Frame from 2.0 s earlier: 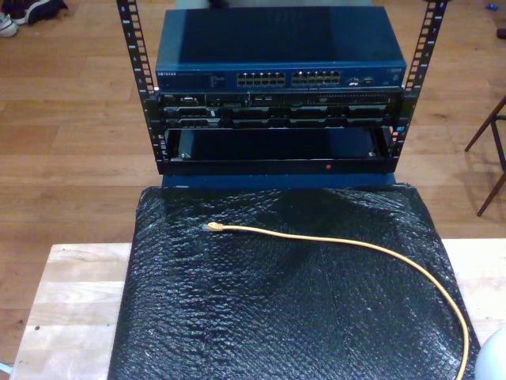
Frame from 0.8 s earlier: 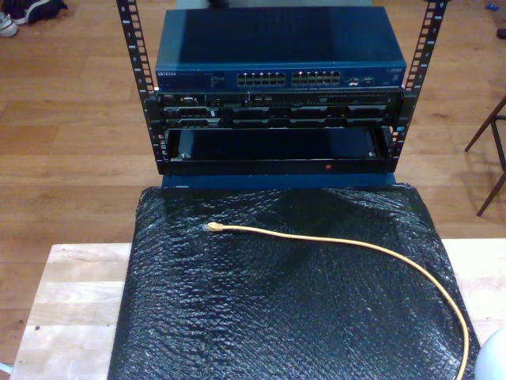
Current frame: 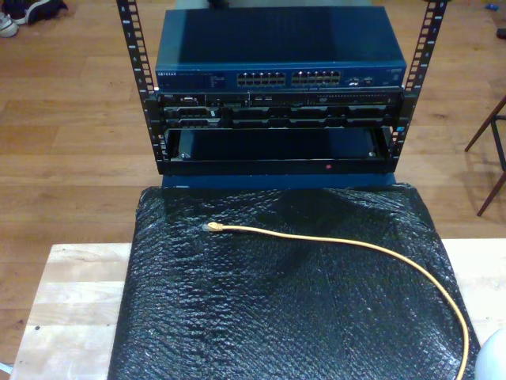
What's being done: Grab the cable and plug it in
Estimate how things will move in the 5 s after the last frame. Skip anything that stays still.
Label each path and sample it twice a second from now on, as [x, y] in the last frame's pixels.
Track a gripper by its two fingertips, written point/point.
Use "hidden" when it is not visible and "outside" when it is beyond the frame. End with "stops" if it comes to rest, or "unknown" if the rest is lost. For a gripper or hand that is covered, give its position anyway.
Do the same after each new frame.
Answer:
robot's left gripper: outside outside outside outside outside outside outside [58, 372]/outside [77, 355]/outside stops
robot's right gripper: outside outside outside outside outside outside outside outside outside [447, 228]/[447, 183] [375, 198]/[376, 157]

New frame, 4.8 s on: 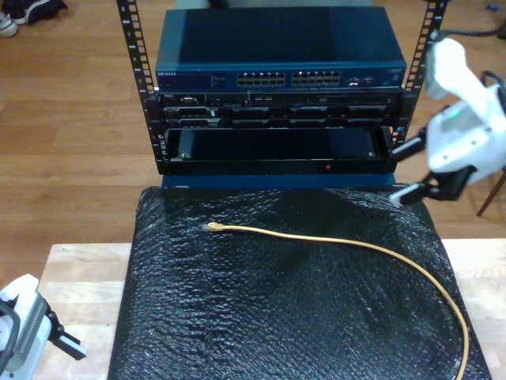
robot's right gripper: [400, 203]/[401, 161] [340, 202]/[341, 162] [292, 217]/[291, 177] [262, 234]/[259, 196] [236, 246]/[236, 208] [220, 244]/[222, 206] [224, 238]/[228, 203] [222, 241]/[226, 213] [223, 237]/[225, 218] [222, 236]/[224, 222] [224, 232]/[225, 224]

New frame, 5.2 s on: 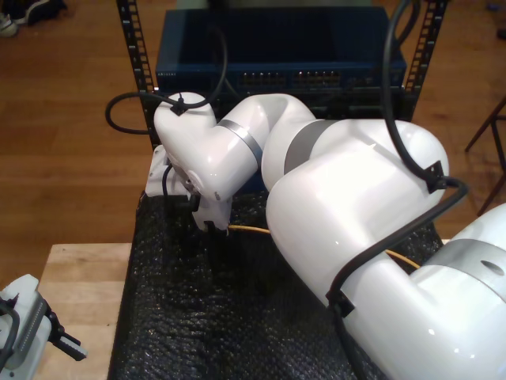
yellow ethernet cable: [368, 245] [368, 246] [378, 250] [389, 254] [400, 262] [405, 270] [404, 277] [404, 280] [399, 280] [395, 279] [391, 279]
robot's left gripper: [78, 357]/outside [78, 358]/outside [80, 359]/outside [109, 330]/outside [188, 298]/[177, 348] [225, 251]/[216, 298] [259, 209]/[257, 254] [268, 201]/[263, 247] [270, 204]/[264, 250] [271, 208]/[266, 248] [273, 208]/[269, 240]
robot's right gripper: [224, 231]/[225, 225] [222, 224]/[223, 219] [228, 217]/[227, 212] [254, 216]/[254, 210] [303, 225]/[302, 218] [309, 235]/[308, 228] [317, 232]/[317, 225] [322, 233]/[322, 227] [312, 233]/[312, 227] [299, 229]/[299, 223] [299, 229]/[299, 223]

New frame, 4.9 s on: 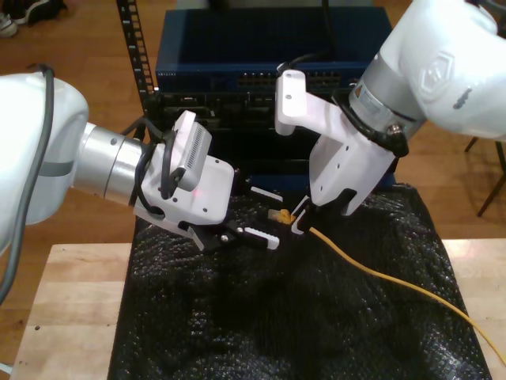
yellow ethernet cable: [391, 279] [391, 279] [391, 279] [391, 279] [391, 279] [391, 279] [392, 277] [394, 274] [394, 268] [388, 254] [380, 245]
robot's left gripper: [273, 205]/[269, 241] [273, 212]/[270, 235] [273, 206]/[273, 223] [273, 209]/[272, 224] [274, 214]/[274, 223] [276, 216]/[276, 222] [271, 216]/[271, 221] [265, 202]/[265, 207] [264, 192]/[264, 197] [245, 173]/[244, 177] [237, 169]/[235, 173]
robot's right gripper: [299, 229]/[299, 223] [300, 230]/[299, 223] [300, 230]/[300, 224] [300, 230]/[300, 224] [300, 230]/[300, 224] [300, 231]/[300, 223] [309, 243]/[297, 197] [325, 221]/[301, 161] [325, 211]/[300, 146] [303, 201]/[281, 130] [285, 193]/[259, 118]

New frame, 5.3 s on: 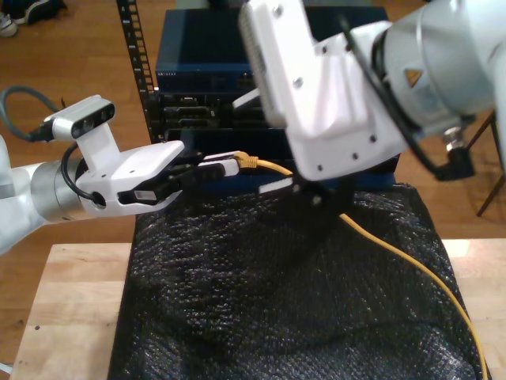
yellow ethernet cable: [376, 240] [367, 231] [362, 233] [359, 237] [360, 227] [360, 225] [358, 228] [355, 233] [356, 232] [358, 228] [360, 225]
robot's left gripper: [234, 166]/[231, 170] [222, 155]/[218, 158] [217, 157]/[212, 160] [215, 160]/[210, 162] [215, 161]/[209, 163] stops
robot's right gripper: [267, 186]/[241, 109] [253, 194]/[225, 118] [249, 181]/[225, 111] [242, 176]/[225, 125] [239, 168]/[228, 131] [236, 166]/[227, 136] [234, 166]/[226, 138] [227, 170]/[219, 144] [227, 169]/[219, 145] [226, 167]/[220, 148] [224, 163]/[221, 152]

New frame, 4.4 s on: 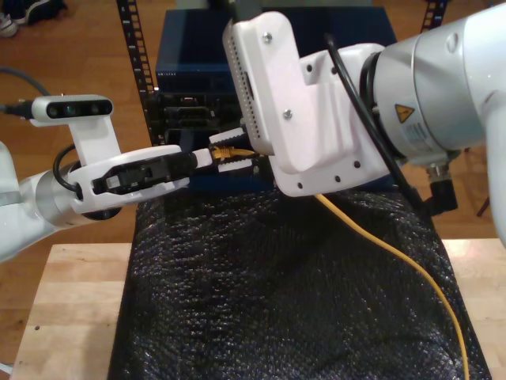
yellow ethernet cable: [358, 229] [359, 226] [361, 223] [361, 221] [376, 215] [398, 229] [421, 243] [443, 257] [441, 258] [440, 260] [441, 263]
robot's left gripper: [212, 160]/[206, 162] [212, 160]/[206, 162] [210, 161]/[198, 163] [221, 160]/[181, 166] [228, 159]/[191, 167] [211, 164]/[197, 181] [132, 173]/[125, 201] [21, 224]/[2, 271] outside outside outside
robot's right gripper: [226, 167]/[220, 147] [225, 164]/[220, 150] [225, 165]/[222, 154] [224, 160]/[222, 150] [246, 129]/[245, 118] [302, 135]/[302, 126] [351, 172]/[352, 165] [355, 197]/[356, 190] [360, 207]/[360, 200] [361, 217]/[361, 211] [367, 226]/[367, 220]

